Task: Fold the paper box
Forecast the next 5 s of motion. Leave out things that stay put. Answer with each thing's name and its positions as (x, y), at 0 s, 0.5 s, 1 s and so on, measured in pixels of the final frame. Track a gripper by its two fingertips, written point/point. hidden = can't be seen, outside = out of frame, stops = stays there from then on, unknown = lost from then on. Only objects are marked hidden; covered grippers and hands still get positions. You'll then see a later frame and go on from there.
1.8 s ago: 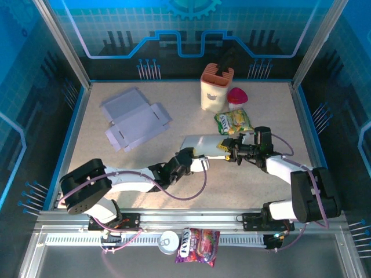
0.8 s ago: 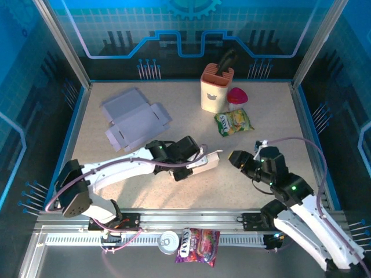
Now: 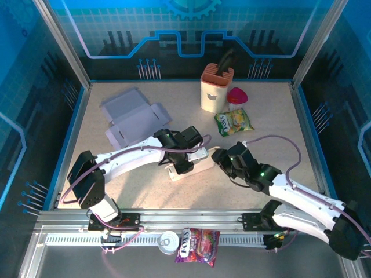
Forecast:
robot's right gripper: (215, 155)/(221, 162) (211, 152)/(215, 157) (211, 151)/(213, 153) (213, 148)/(219, 152) (218, 143)/(224, 142) (210, 150)/(215, 147) (209, 156)/(214, 153) (211, 153)/(213, 152) stops

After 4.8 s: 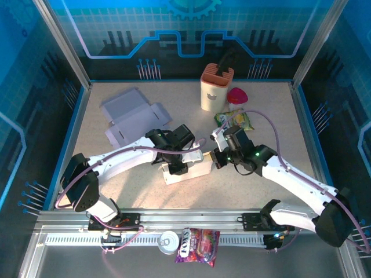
robot's left gripper: (182, 165)/(184, 171) (183, 164)/(184, 170) (182, 158)/(186, 168) (169, 148)/(178, 156) (151, 159)/(162, 164) (152, 163)/(159, 166) (155, 165)/(157, 166) (157, 166)/(157, 166) (158, 166)/(158, 166) stops

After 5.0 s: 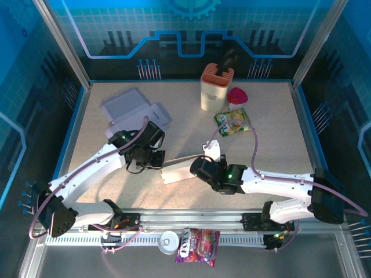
robot's left gripper: (160, 166)/(160, 166) (160, 165)/(160, 165) (160, 166)/(160, 166) (161, 168)/(161, 168) (161, 167)/(161, 167) (162, 167)/(162, 167) (165, 168)/(166, 168) (166, 168)/(166, 168) (166, 168)/(166, 168) (167, 168)/(167, 168) (165, 170)/(172, 171)
robot's right gripper: (209, 156)/(209, 156) (209, 155)/(209, 155) (209, 155)/(209, 155) (209, 155)/(209, 155) (209, 155)/(209, 155) (210, 157)/(211, 157) (208, 161)/(218, 161) (215, 162)/(225, 166) (209, 161)/(216, 172) (210, 156)/(213, 167) (211, 158)/(212, 166)

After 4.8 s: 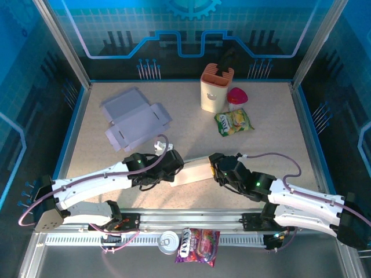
robot's left gripper: (167, 169)/(168, 169) (158, 167)/(169, 167) (163, 170)/(171, 165) (167, 171)/(172, 167) (169, 172)/(172, 169) (170, 173)/(171, 172) (171, 173)/(173, 172) (165, 176)/(172, 174) (170, 177)/(173, 175) (174, 175)/(175, 174) (178, 174)/(179, 174)
robot's right gripper: (211, 158)/(212, 165) (211, 159)/(212, 165) (211, 159)/(212, 166) (211, 161)/(213, 167) (212, 162)/(214, 168) (213, 162)/(214, 168) (214, 163)/(215, 169) (214, 163)/(215, 169) (214, 163)/(215, 169) (214, 161)/(219, 172) (207, 159)/(213, 172)

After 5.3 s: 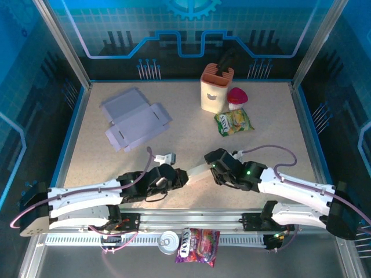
white paper box: (199, 172) (213, 169) (214, 170) (229, 166) (243, 161) (255, 158) stops
lavender flat cardboard box blank: (135, 119) (135, 119) (135, 119) (135, 119) (135, 119) (136, 120) (139, 122) (142, 124) (147, 128) (161, 142) (172, 153)
robot's left gripper: (186, 176)/(187, 176) (195, 182)/(200, 182) (188, 181)/(196, 178) (198, 180)/(203, 178) (224, 165)/(226, 165) (230, 159)/(234, 158) (182, 132)/(188, 128) (138, 134)/(142, 130) (156, 147)/(159, 146) (178, 169)/(181, 170) (157, 148)/(163, 146)
robot's right gripper: (209, 158)/(214, 170) (221, 168)/(226, 179) (228, 164)/(235, 172) (225, 154)/(235, 158) (232, 155)/(243, 159) (234, 155)/(245, 159) (222, 152)/(233, 154) (206, 151)/(215, 152) (205, 153)/(215, 155) (207, 158)/(216, 163) (210, 155)/(217, 162)

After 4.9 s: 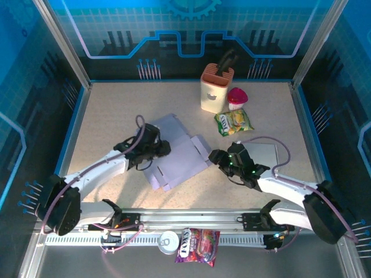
lavender flat cardboard box blank: (172, 153) (172, 152) (173, 152) (174, 146) (177, 138) (180, 136) (182, 135) (186, 132) stops
robot's left gripper: (162, 150)/(168, 149) (154, 147)/(159, 145) (154, 147)/(158, 146) (161, 143)/(169, 144) (173, 164)/(182, 171) (175, 164)/(184, 173) (182, 161)/(184, 163) (186, 157)/(187, 157) (189, 154)/(189, 154) stops
robot's right gripper: (211, 156)/(219, 163) (207, 153)/(211, 160) (208, 155)/(209, 157) (210, 151)/(210, 151) (211, 140)/(211, 140) (216, 140)/(216, 140) (217, 137)/(217, 137) (226, 129)/(229, 136) (206, 138)/(211, 144) (203, 134)/(207, 139) (204, 136)/(208, 142)

